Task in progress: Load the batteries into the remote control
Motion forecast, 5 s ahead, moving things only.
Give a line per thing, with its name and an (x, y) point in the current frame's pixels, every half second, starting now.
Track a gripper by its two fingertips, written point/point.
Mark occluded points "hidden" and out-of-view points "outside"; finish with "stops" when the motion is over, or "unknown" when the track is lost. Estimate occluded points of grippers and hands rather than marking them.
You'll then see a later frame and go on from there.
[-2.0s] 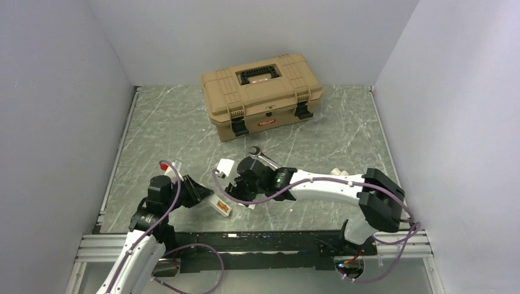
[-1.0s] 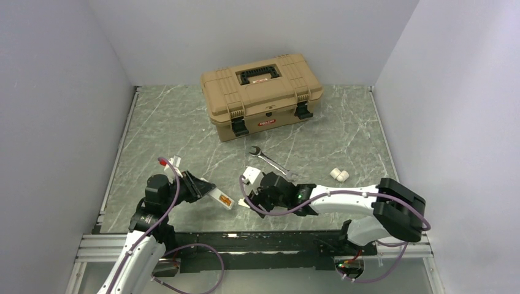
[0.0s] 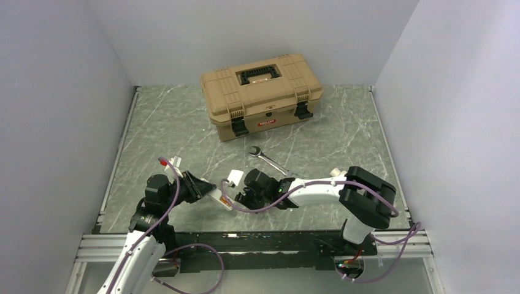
robot's right gripper: (246, 206)/(250, 196) (248, 208)/(253, 198) (248, 206)/(251, 201) (254, 206)/(256, 202) (256, 203)/(260, 198) (263, 180)/(268, 176) (267, 180)/(269, 179) (268, 188)/(269, 187) (266, 199)/(273, 197) (254, 205)/(269, 198) (253, 205)/(264, 199)

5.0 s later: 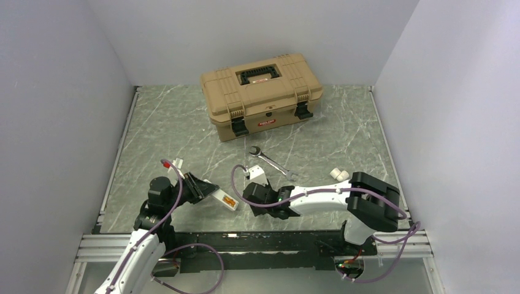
white remote control: (224, 198) (224, 198) (224, 198) (224, 199) (224, 199) (225, 199) (229, 197) (233, 200) stops
robot's left gripper: (215, 187)/(217, 186) (215, 187)/(217, 186) (215, 187)/(217, 186) (215, 188)/(217, 187) (215, 188)/(217, 187) (217, 189)/(219, 188) (223, 188)/(225, 187) (227, 188)/(229, 187) stops
robot's right gripper: (254, 205)/(264, 200) (254, 205)/(261, 200) (252, 205)/(260, 200) (253, 203)/(261, 200) (255, 202)/(261, 200) (261, 202)/(266, 200) (272, 200)/(275, 199) (268, 203)/(279, 199) (266, 204)/(277, 200) (266, 202)/(271, 201) (270, 199)/(273, 198)

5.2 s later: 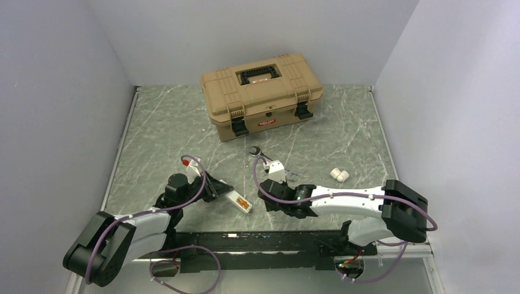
robot's right gripper: (267, 200)/(277, 197) (268, 202)/(276, 199) (267, 199)/(272, 198) (269, 196)/(273, 195) (268, 198)/(277, 194) (266, 200)/(273, 198) (267, 200)/(272, 198) (267, 197)/(275, 194) (268, 207)/(278, 202) (269, 206)/(274, 204) (268, 215)/(272, 213)

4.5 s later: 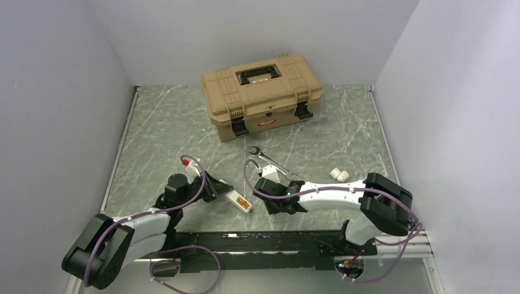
robot's right gripper: (269, 207)/(274, 205) (268, 216)/(272, 214) (264, 225)/(275, 220) (262, 209)/(273, 204) (264, 214)/(274, 210) (264, 216)/(269, 213) (266, 233)/(270, 230) (265, 234)/(276, 229) (261, 222)/(277, 220) (268, 219)/(284, 220) (264, 217)/(280, 218)

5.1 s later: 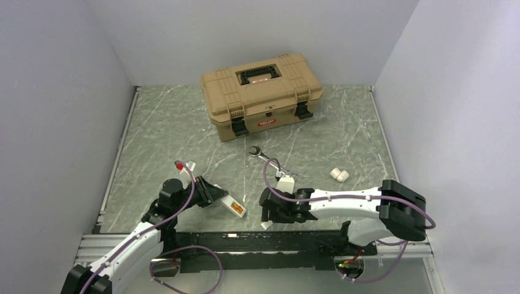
white battery cover: (269, 223) (261, 220) (257, 221) hidden hidden hidden hidden hidden hidden hidden hidden
robot's right gripper: (263, 216)/(278, 217) (249, 213)/(263, 210) (243, 215)/(257, 210) (248, 228)/(259, 222) (252, 227)/(257, 224) (262, 228)/(266, 225) (264, 234)/(269, 230) (259, 242)/(267, 236) (258, 242)/(263, 239) (262, 238)/(266, 235) (262, 232)/(270, 226)

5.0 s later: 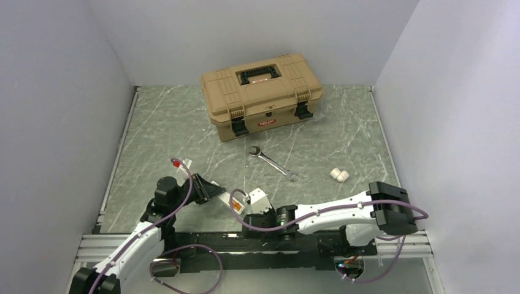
robot's right gripper: (262, 233)/(270, 227) (256, 241)/(266, 234) (258, 242)/(264, 238) (260, 241)/(264, 237) (261, 237)/(268, 232) (259, 243)/(268, 236) (260, 243)/(266, 238) (261, 241)/(265, 237) (263, 240)/(270, 235) (261, 242)/(267, 238) (261, 243)/(265, 240)

